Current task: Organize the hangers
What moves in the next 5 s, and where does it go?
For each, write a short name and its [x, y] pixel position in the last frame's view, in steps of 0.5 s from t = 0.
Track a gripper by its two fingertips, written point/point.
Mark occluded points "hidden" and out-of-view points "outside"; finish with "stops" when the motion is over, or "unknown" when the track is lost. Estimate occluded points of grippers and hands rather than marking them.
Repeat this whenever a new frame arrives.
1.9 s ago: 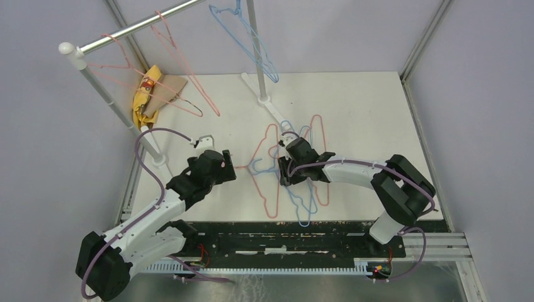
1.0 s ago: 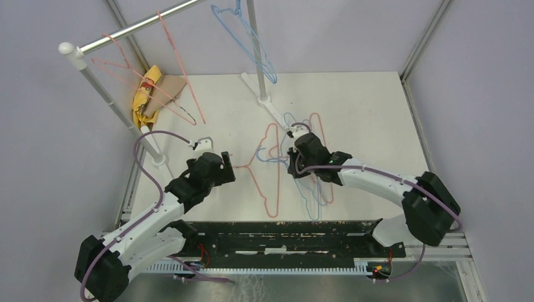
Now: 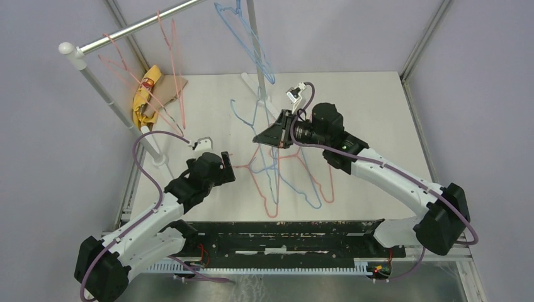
blue wire hanger: [263, 140] [231, 108] [199, 76] [198, 59] [204, 48] [208, 45] [207, 41] [206, 42] [197, 51] [190, 56] [199, 54]
robot's right gripper: [255, 139]/[255, 139] [223, 112]/[223, 112] [192, 79]/[192, 79] [188, 59]/[188, 59] [195, 47]/[195, 47] [199, 45]/[199, 45] [201, 43]/[201, 43] [203, 43]/[206, 44] [198, 46]/[208, 48] [208, 70]/[227, 64] [244, 139]/[260, 127]

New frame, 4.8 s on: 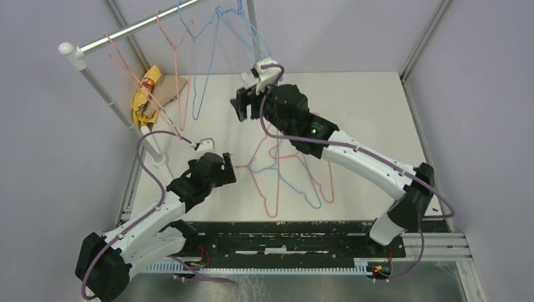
blue wire hanger: [290, 165] [290, 165] [290, 165] [290, 165] [291, 165] [294, 164] [303, 165] [312, 168] [312, 168] [312, 168] [306, 165]
robot's right gripper: [231, 99]/[251, 88] [270, 173]/[284, 161] [281, 177]/[290, 171] [295, 191]/[304, 185] [299, 196]/[306, 190] [296, 190]/[299, 188] [297, 178]/[297, 178] [294, 184]/[300, 182] [301, 193]/[311, 191] [295, 189]/[301, 186] [295, 185]/[298, 184]

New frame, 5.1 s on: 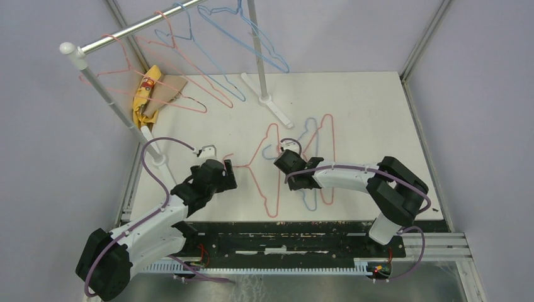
blue wire hanger: [301, 162] [307, 166] [284, 152] [264, 120] [242, 86] [215, 53] [213, 44] [223, 41] [229, 43] [235, 38] [230, 35]
robot's right gripper: [297, 184]/[297, 184] [300, 182]/[300, 182] [284, 171]/[284, 171] [266, 134]/[266, 134] [246, 103]/[246, 103] [218, 70]/[218, 70] [213, 59]/[213, 59] [226, 69]/[231, 71] [251, 90]/[262, 87] [264, 108]/[279, 99] [230, 80]/[244, 63]

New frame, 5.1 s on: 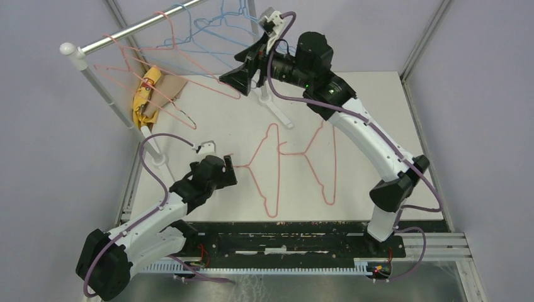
blue wire hanger: [200, 47] [195, 45] [195, 48] [198, 48] [201, 47] [216, 35] [228, 30] [226, 34] [224, 38] [223, 41] [220, 44]
robot's right gripper: [221, 77]/[235, 58] [187, 76]/[196, 57] [183, 65]/[194, 45] [176, 67]/[192, 49] [188, 54]/[209, 41] [208, 37]/[230, 28] [224, 29]/[246, 26] [221, 57]/[240, 50] [229, 101]/[244, 87] [256, 170]/[269, 156] [264, 188]/[274, 180]

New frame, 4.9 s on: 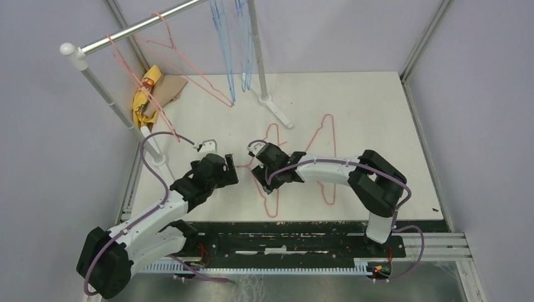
pink wire hanger: [263, 169] [263, 169] [261, 167] [261, 166] [257, 165] [255, 164] [255, 166] [253, 167] [251, 166] [250, 163] [250, 160]
pink wire hanger: [184, 63] [177, 67] stops
robot's left gripper: [212, 177]/[234, 172] [212, 177]/[234, 172] [212, 177]/[234, 172] [211, 180]/[233, 175] [216, 176]/[235, 170] [220, 172]/[238, 163] [223, 165]/[239, 156] [234, 154]/[234, 154] [233, 152]/[233, 152] [233, 142]/[233, 142] [232, 142]/[232, 142]
robot's right gripper: [265, 189]/[275, 181] [258, 186]/[266, 179] [258, 184]/[260, 183] [260, 183]/[260, 183] [255, 177]/[255, 177] [254, 178]/[254, 178] [255, 182]/[255, 182] [255, 184]/[255, 184] [253, 193]/[263, 186] [266, 200]/[278, 191] [278, 190]/[278, 190]

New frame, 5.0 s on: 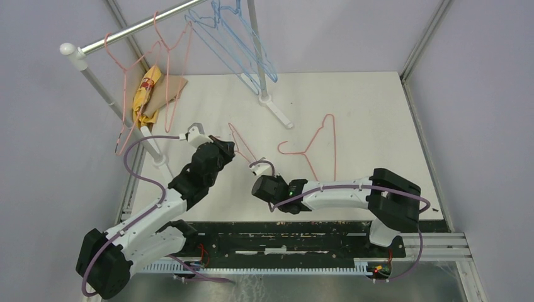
pink wire hanger: [249, 160] [251, 150] [242, 115] [224, 71] [206, 52] [192, 52] [179, 60] [167, 71] [165, 74] [169, 73] [171, 72]
robot's left gripper: [232, 142]/[232, 142] [230, 148]/[246, 142] [226, 162]/[243, 158] [225, 168]/[242, 164] [223, 169]/[240, 165] [220, 171]/[238, 167] [220, 172]/[238, 167] [220, 171]/[237, 167] [218, 172]/[236, 167] [217, 172]/[235, 167] [218, 176]/[237, 171]
robot's right gripper: [278, 190]/[278, 190] [279, 182]/[279, 182] [262, 144]/[262, 144] [247, 109]/[247, 109] [224, 90]/[224, 90] [217, 89]/[217, 89] [214, 97]/[214, 97] [200, 109]/[200, 109] [200, 121]/[206, 113] [224, 133]/[242, 113] [295, 147]/[311, 138]

